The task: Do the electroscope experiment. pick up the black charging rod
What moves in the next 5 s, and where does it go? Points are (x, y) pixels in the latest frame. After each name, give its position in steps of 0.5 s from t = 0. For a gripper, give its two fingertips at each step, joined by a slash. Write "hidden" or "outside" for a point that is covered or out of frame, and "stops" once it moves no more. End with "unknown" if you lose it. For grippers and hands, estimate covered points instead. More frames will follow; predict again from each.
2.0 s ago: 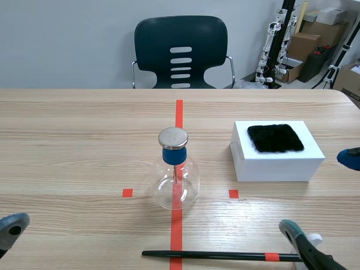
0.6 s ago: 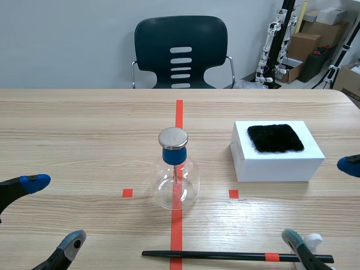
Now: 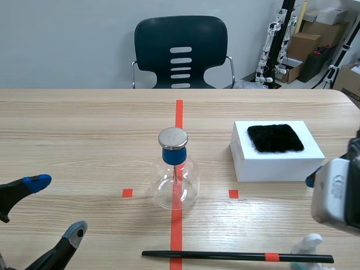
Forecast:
black charging rod with red band: (238, 256) (238, 256) (238, 256) (238, 256) (238, 256) (238, 256) (238, 256) (238, 258) (238, 259) (239, 256) (244, 248)
left gripper: (51, 178)/(85, 223) (59, 187)/(93, 231) (60, 188)/(94, 233) (61, 188)/(95, 236) (62, 188)/(96, 238) (62, 187)/(95, 237) (60, 186)/(92, 232) stops
right gripper: (307, 182)/(292, 264) (301, 213)/(295, 269) (292, 219)/(287, 269) (284, 226)/(279, 269) (277, 232)/(273, 269) (276, 237)/(272, 269) (272, 244)/(269, 269) (270, 252)/(268, 267) (269, 256)/(267, 268) (267, 253)/(266, 265) (276, 244)/(275, 256)

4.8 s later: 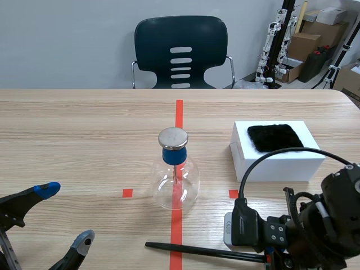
black charging rod with red band: (239, 256) (252, 235) (282, 181) (301, 153) (306, 153) (295, 157) stops
right gripper: (267, 253)/(266, 265) (289, 230)/(287, 242) (328, 178)/(325, 190) (355, 151)/(352, 166) (357, 144)/(350, 162) (344, 144)/(338, 163) (342, 145)/(336, 163) stops

